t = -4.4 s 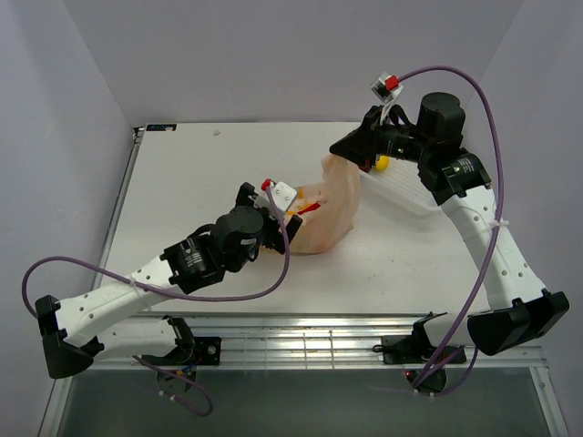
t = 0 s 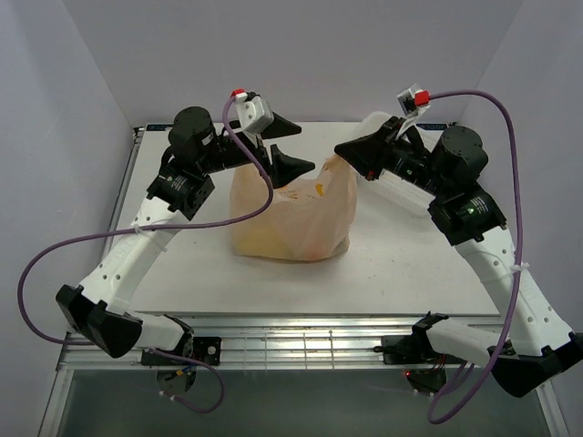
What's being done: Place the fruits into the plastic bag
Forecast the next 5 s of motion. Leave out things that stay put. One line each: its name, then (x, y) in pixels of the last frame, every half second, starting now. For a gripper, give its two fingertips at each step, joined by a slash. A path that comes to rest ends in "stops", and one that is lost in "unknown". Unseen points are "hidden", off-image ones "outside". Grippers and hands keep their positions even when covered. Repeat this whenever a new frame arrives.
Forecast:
robot's left gripper: (303, 130)/(315, 164) (335, 161)/(335, 161) (331, 163)/(331, 163) (330, 165)/(330, 165) (330, 164)/(330, 164) (331, 163)/(331, 163) (320, 142)/(333, 166) (222, 130)/(256, 147) (198, 129)/(231, 147) (224, 132)/(241, 154) (226, 131)/(242, 153)
robot's right gripper: (336, 146)/(336, 146) (330, 146)/(330, 146) (329, 160)/(347, 137) (336, 184)/(342, 148) (312, 187)/(312, 164) (312, 194)/(313, 185) (314, 185)/(314, 185) (315, 187)/(315, 187) stops

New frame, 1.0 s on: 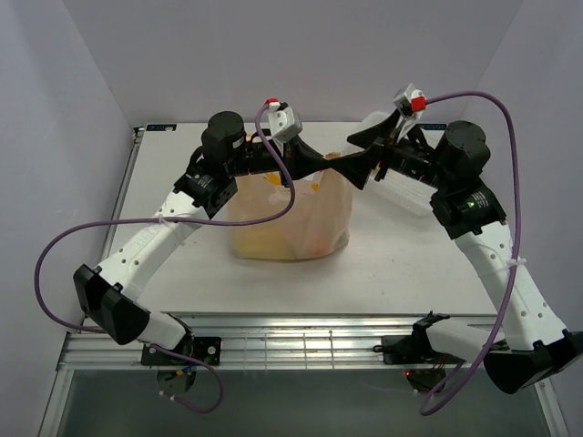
robot's left gripper: (331, 163)/(331, 163) (330, 165)/(330, 165) (330, 164)/(330, 164) (331, 163)/(331, 163) (320, 142)/(332, 166) (222, 130)/(256, 147) (198, 129)/(231, 147) (224, 132)/(241, 154) (226, 131)/(242, 153) (236, 129)/(245, 142) (250, 154)/(250, 154)
robot's right gripper: (329, 160)/(347, 137) (336, 184)/(342, 148) (312, 187)/(312, 164) (312, 194)/(313, 185) (314, 185)/(314, 185) (315, 187)/(315, 187) (314, 188)/(315, 188) (315, 190)/(315, 190) (315, 191)/(315, 191) (316, 192)/(316, 192) (316, 187)/(316, 187)

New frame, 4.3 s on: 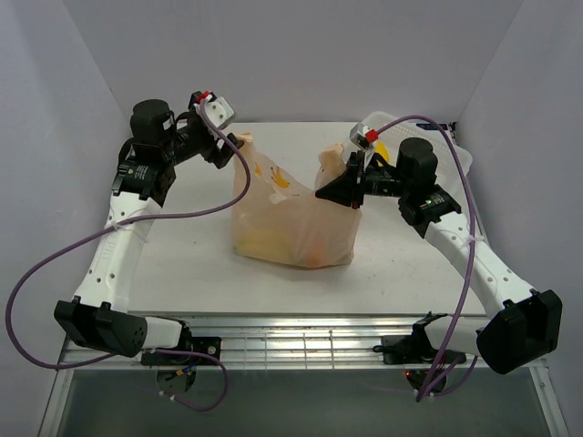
robot's left gripper: (224, 116)/(243, 141) (247, 143)/(247, 143) (273, 185)/(273, 185) (322, 204)/(322, 204) (325, 209)/(325, 209) (322, 210)/(322, 210) (323, 212)/(323, 212) (320, 189)/(320, 189) (317, 189)/(317, 189) (312, 201)/(312, 201) (312, 202)/(312, 202)
robot's right gripper: (315, 192)/(316, 192) (316, 190)/(316, 190) (319, 180)/(319, 180) (313, 188)/(313, 188) (313, 197)/(317, 191) (316, 203)/(322, 189) (319, 206)/(327, 189) (318, 230)/(321, 207) (326, 206)/(327, 206) (328, 191)/(328, 190) (338, 181)/(338, 181)

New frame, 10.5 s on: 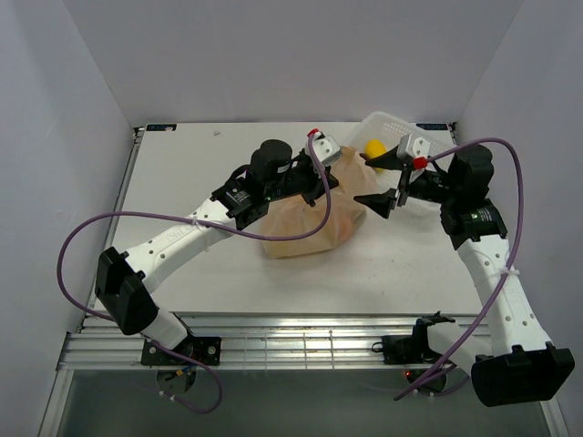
robot's left gripper: (338, 183)/(338, 183) (338, 185)/(338, 185) (340, 180)/(340, 180) (338, 176)/(338, 176) (343, 179)/(343, 179) (341, 175)/(341, 175) (337, 174)/(339, 177) (309, 164)/(327, 191) (301, 167)/(323, 192) (272, 149)/(301, 167) (286, 156)/(312, 176)
robot's right gripper: (354, 195)/(365, 162) (357, 184)/(365, 151) (345, 180)/(344, 148) (336, 199)/(332, 166) (328, 193)/(327, 166) (326, 188)/(326, 173) (324, 186)/(324, 180) (324, 176)/(324, 176) stops

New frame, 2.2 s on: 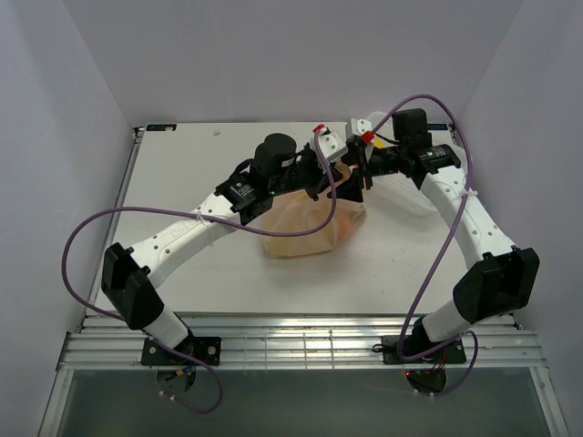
translucent orange plastic bag: (315, 214) (315, 212) (314, 210) (316, 207) (319, 205) (320, 206) (321, 209) (321, 212) (321, 215) (323, 218) (324, 222)
robot's left gripper: (342, 176)/(342, 176) (340, 176)/(340, 176) (321, 162)/(333, 180) (305, 165)/(327, 193) (290, 160)/(315, 183) (270, 149)/(300, 167) (303, 161)/(310, 166) (308, 167)/(308, 167) (314, 179)/(314, 179) (318, 185)/(318, 185) (317, 186)/(317, 186)
robot's right gripper: (326, 194)/(326, 168) (325, 186)/(325, 179) (323, 180)/(324, 179) (324, 171)/(324, 171) (323, 172)/(323, 172) (324, 173)/(324, 173) (322, 175)/(323, 175) (319, 181)/(324, 170) (313, 182)/(324, 162) (318, 176)/(318, 176) (324, 181)/(325, 181)

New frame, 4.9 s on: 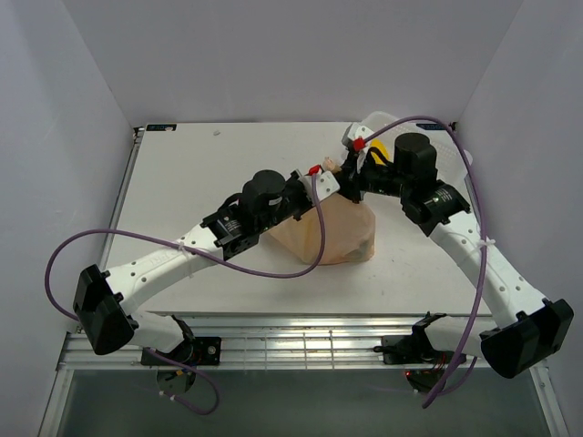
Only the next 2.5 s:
robot's left gripper: (317, 185)/(317, 185) (315, 181)/(315, 181) (313, 183)/(313, 183) (299, 170)/(319, 193) (315, 160)/(335, 192) (340, 184)/(341, 186)
robot's right gripper: (323, 181)/(323, 180) (336, 180)/(336, 180) (332, 177)/(333, 177) (339, 182)/(339, 182) (334, 188)/(334, 187) (333, 185)/(333, 185)

